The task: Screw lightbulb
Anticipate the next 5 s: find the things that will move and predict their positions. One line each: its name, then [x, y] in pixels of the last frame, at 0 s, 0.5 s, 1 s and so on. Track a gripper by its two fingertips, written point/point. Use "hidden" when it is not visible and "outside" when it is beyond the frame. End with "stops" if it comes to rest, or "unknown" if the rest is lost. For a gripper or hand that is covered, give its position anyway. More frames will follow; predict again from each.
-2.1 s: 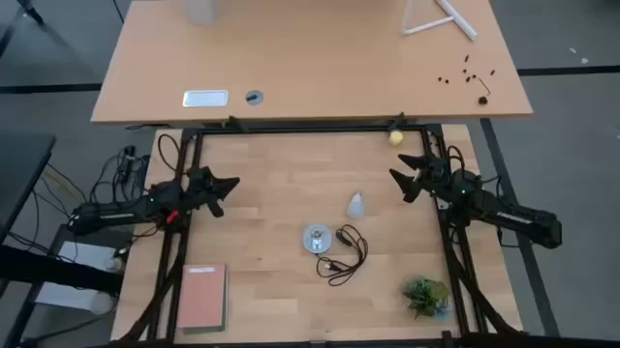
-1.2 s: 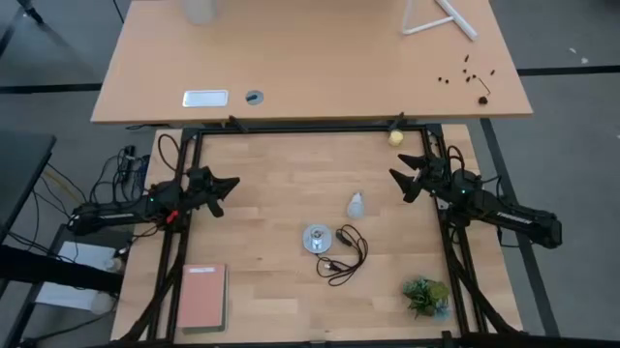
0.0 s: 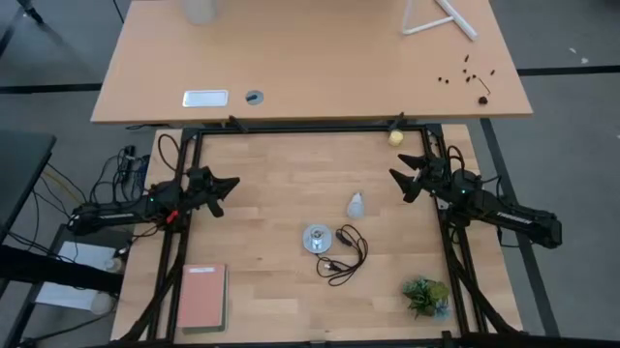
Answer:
white light bulb: [356, 206] [356, 206] [356, 206] [356, 206] [356, 206] [356, 206] [356, 206] [356, 206] [356, 206] [350, 207] [342, 208]
robot's left gripper: [240, 180]/[240, 180] [240, 180]/[240, 180] [240, 180]/[240, 180] [240, 180]/[240, 180] [232, 171]/[232, 171] [222, 164]/[222, 164] [232, 172]/[232, 172] [264, 175]/[265, 177] [289, 172]/[291, 178] [301, 177]/[303, 183] [297, 184]/[299, 190]
robot's right gripper: [389, 169]/[398, 155] [389, 169]/[398, 155] [389, 169]/[398, 155] [389, 169]/[398, 155] [392, 165]/[399, 152] [399, 169]/[396, 158] [398, 190]/[389, 177] [382, 210]/[378, 195] [374, 222]/[378, 203] [370, 227]/[371, 209] [368, 212]/[371, 204]

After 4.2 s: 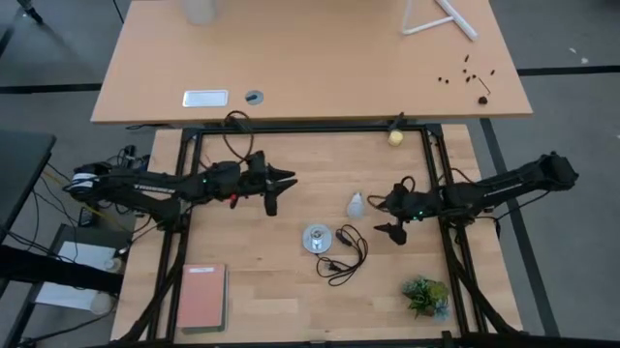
white light bulb: [356, 206] [347, 207] [339, 208] [330, 210] [330, 208] [329, 207] [332, 204] [329, 204] [325, 206] [325, 214] [325, 216]
robot's left gripper: [296, 174]/[297, 180] [300, 179]/[302, 185] [296, 184]/[298, 191] [294, 185]/[296, 192] [293, 192]/[295, 199] [302, 194]/[304, 205] [302, 192]/[305, 205] [305, 191]/[307, 204] [303, 194]/[305, 208] [303, 197]/[304, 211] [313, 196]/[312, 214]
robot's right gripper: [374, 228]/[376, 207] [368, 222]/[369, 209] [368, 207]/[370, 203] [348, 218]/[348, 218] [342, 225]/[342, 223] [339, 227]/[340, 221] [334, 218]/[338, 208] [331, 219]/[337, 208] [328, 218]/[332, 208] [334, 222]/[335, 216] [335, 221]/[334, 214]

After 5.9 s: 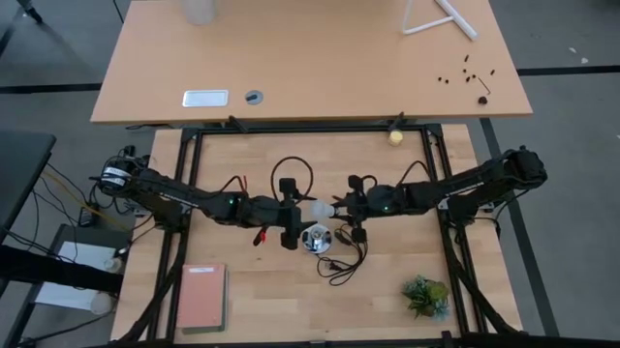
white light bulb: [323, 210] [321, 210] [321, 210] [318, 215] [316, 221] [314, 226] [316, 229] [317, 232] stops
robot's left gripper: [316, 198]/[317, 220] [318, 196]/[320, 218] [325, 198]/[327, 218] [324, 199]/[325, 218] [320, 204]/[320, 223] [316, 215]/[315, 233] [313, 221]/[312, 239] [316, 225]/[316, 243] [324, 218]/[324, 237] stops
robot's right gripper: [329, 215]/[329, 207] [326, 213]/[326, 204] [327, 214]/[327, 205] [327, 215]/[327, 205] [339, 221]/[339, 204] [335, 245]/[335, 230] [327, 248]/[326, 233] [328, 252]/[327, 237] [324, 245]/[324, 230] stops

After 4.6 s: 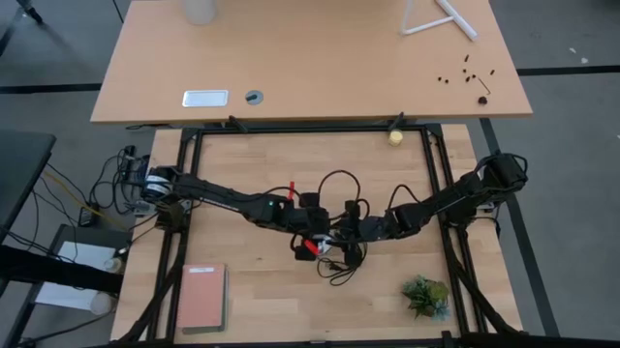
robot's left gripper: [325, 219]/[324, 237] [324, 219]/[324, 237] [324, 221]/[324, 238] [325, 217]/[324, 239] [327, 217]/[327, 241] [326, 215]/[325, 239] [317, 212]/[317, 237] [313, 210]/[313, 236] [314, 216]/[313, 241] stops

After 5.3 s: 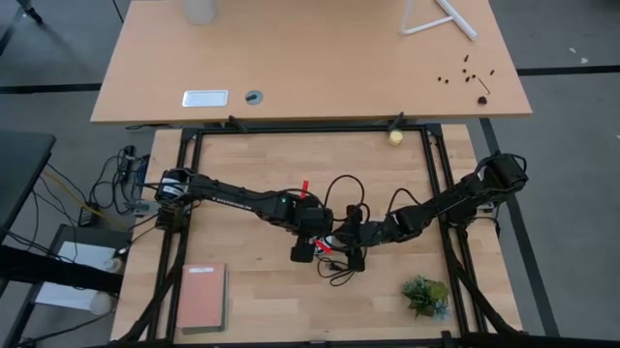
robot's right gripper: [331, 248]/[331, 234] [330, 248]/[331, 234] [327, 256]/[326, 242] [320, 251]/[320, 238] [317, 245]/[318, 232] [312, 240]/[312, 227] [316, 243]/[317, 229] [316, 242]/[317, 229] [316, 242]/[317, 229] [322, 243]/[322, 229] [323, 248]/[323, 234]

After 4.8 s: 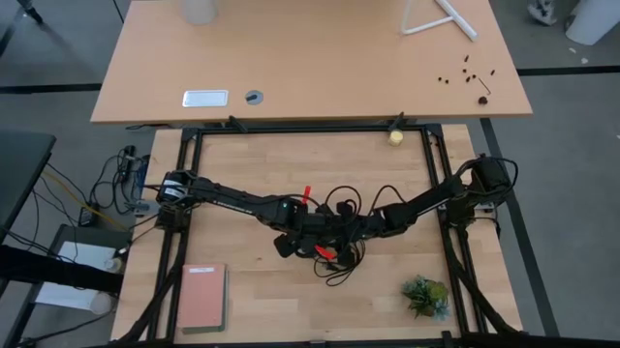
white light bulb: hidden hidden hidden hidden hidden hidden [313, 232] [308, 231] [304, 230] [300, 228] [298, 229]
robot's left gripper: [321, 230]/[307, 240] [325, 232]/[309, 238] [324, 230]/[309, 237] [318, 231]/[304, 241] [320, 222]/[308, 235] [321, 214]/[307, 232] [322, 209]/[310, 228] [315, 206]/[303, 226] [304, 202]/[294, 223] [300, 196]/[292, 218] [290, 206]/[285, 227]
robot's right gripper: [323, 244]/[323, 230] [323, 256]/[323, 242] [320, 255]/[319, 242] [321, 258]/[320, 244] [321, 258]/[320, 244] [321, 257]/[320, 243] [323, 253]/[322, 239] [325, 252]/[325, 238] [329, 247]/[328, 233] stops

